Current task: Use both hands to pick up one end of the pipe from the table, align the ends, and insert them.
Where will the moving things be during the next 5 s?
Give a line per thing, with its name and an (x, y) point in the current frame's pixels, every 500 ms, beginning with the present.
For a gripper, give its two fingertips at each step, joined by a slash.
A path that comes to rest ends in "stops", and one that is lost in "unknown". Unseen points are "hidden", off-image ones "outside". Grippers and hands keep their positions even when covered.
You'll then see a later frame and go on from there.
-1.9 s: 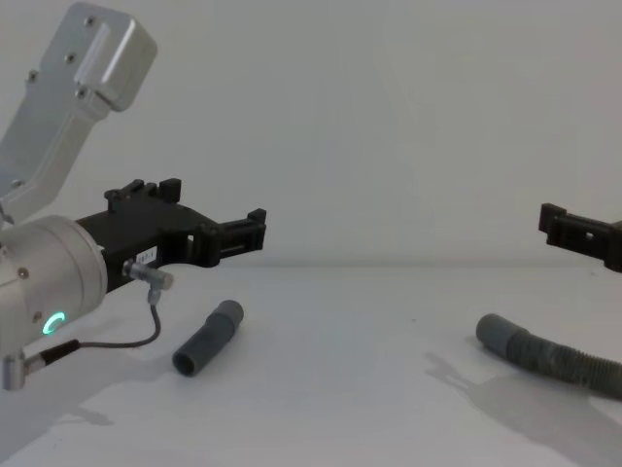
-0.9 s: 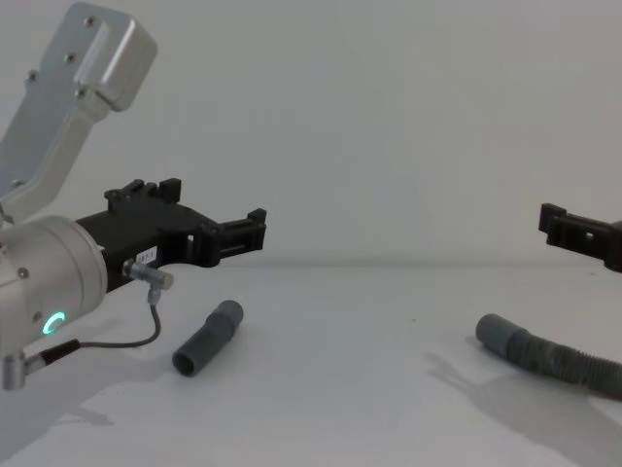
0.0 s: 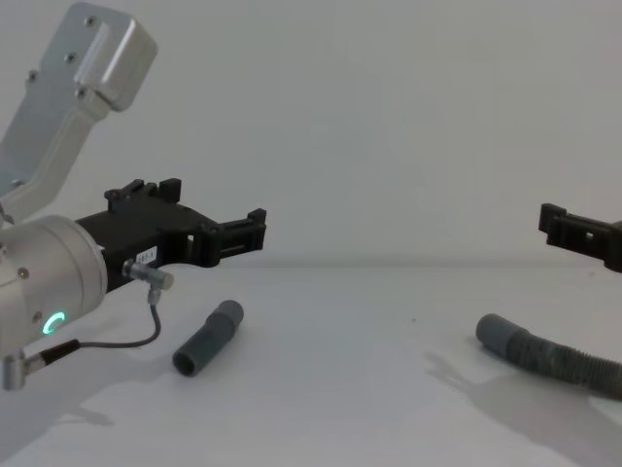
robot's left gripper: (179, 187)/(260, 220) (194, 176)/(270, 211) (229, 174)/(293, 210) (222, 185)/(282, 212) (208, 193)/(276, 216) (212, 222)/(285, 242) (194, 251)/(268, 268) (183, 280)/(257, 293) (173, 298)/(246, 314) (171, 307)/(241, 322) (176, 316)/(245, 331)
robot's right gripper: (545, 212)/outside (522, 220)/(608, 201) (486, 247)/(562, 213) (470, 274)/(535, 229) (478, 295)/(537, 248) (502, 322)/(557, 276) (507, 338)/(561, 298) (502, 345)/(557, 307) (495, 356)/(548, 318) (492, 365)/(545, 327) (493, 375)/(546, 335)

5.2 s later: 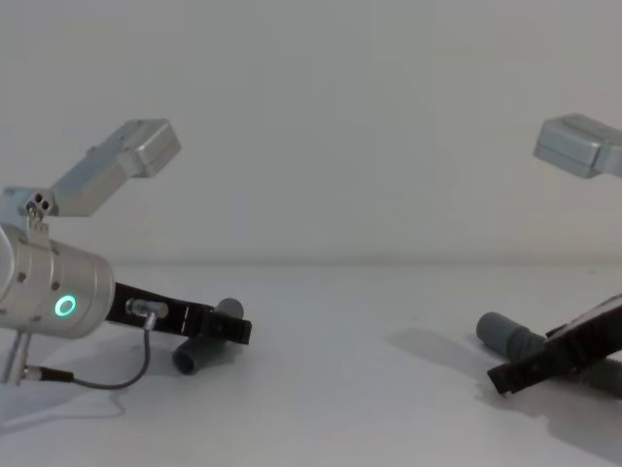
gray hose with white connector: (210, 336) (210, 336) (210, 336) (208, 336) (199, 335) (198, 334) (198, 334) (205, 314) (214, 289) (225, 257) (246, 226)
gray corrugated hose with socket: (562, 360) (552, 364) (544, 367) (544, 363) (544, 362) (544, 362) (544, 362) (549, 339) (554, 311) (565, 270) (554, 253)
robot's left gripper: (176, 320)/(244, 335) (174, 323)/(242, 338) (174, 323)/(241, 338) (176, 324)/(238, 337) (190, 327)/(224, 334) (194, 328)/(218, 333) (195, 328)/(217, 333) (199, 320)/(221, 326) (211, 283)/(230, 294) (223, 247)/(240, 265) (244, 218)/(255, 241)
robot's right gripper: (493, 379)/(547, 339) (494, 379)/(543, 344) (508, 371)/(532, 354) (514, 368)/(529, 357) (514, 367)/(529, 357) (514, 367)/(529, 357) (514, 367)/(529, 357) (515, 357)/(530, 346) (529, 318)/(545, 305) (546, 278)/(561, 261) (538, 258)/(550, 237)

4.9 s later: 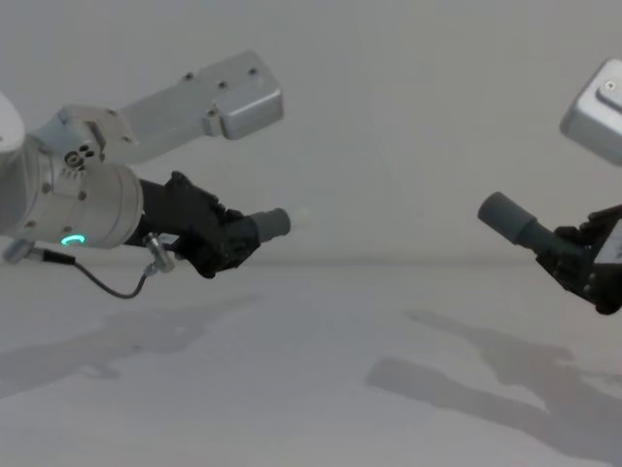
gray hose with white connector: (241, 232) (267, 206) (303, 189) (325, 180) (332, 181) stops
gray corrugated hose with socket: (560, 251) (532, 261) (515, 272) (521, 259) (532, 244) (533, 239) (528, 233) (521, 223) (514, 217) (508, 209) (505, 204)
robot's left gripper: (239, 223)/(251, 245) (270, 193)/(276, 220) (310, 171)/(308, 201) (336, 168)/(329, 199) (342, 170)/(333, 201) stops
robot's right gripper: (542, 259)/(555, 238) (514, 268)/(522, 244) (495, 283)/(501, 259) (498, 266)/(504, 241) (520, 253)/(523, 226) (518, 252)/(520, 226) (511, 246)/(513, 220) (506, 235)/(507, 209) (492, 232)/(493, 205) (483, 222)/(484, 195) (484, 216)/(485, 189)

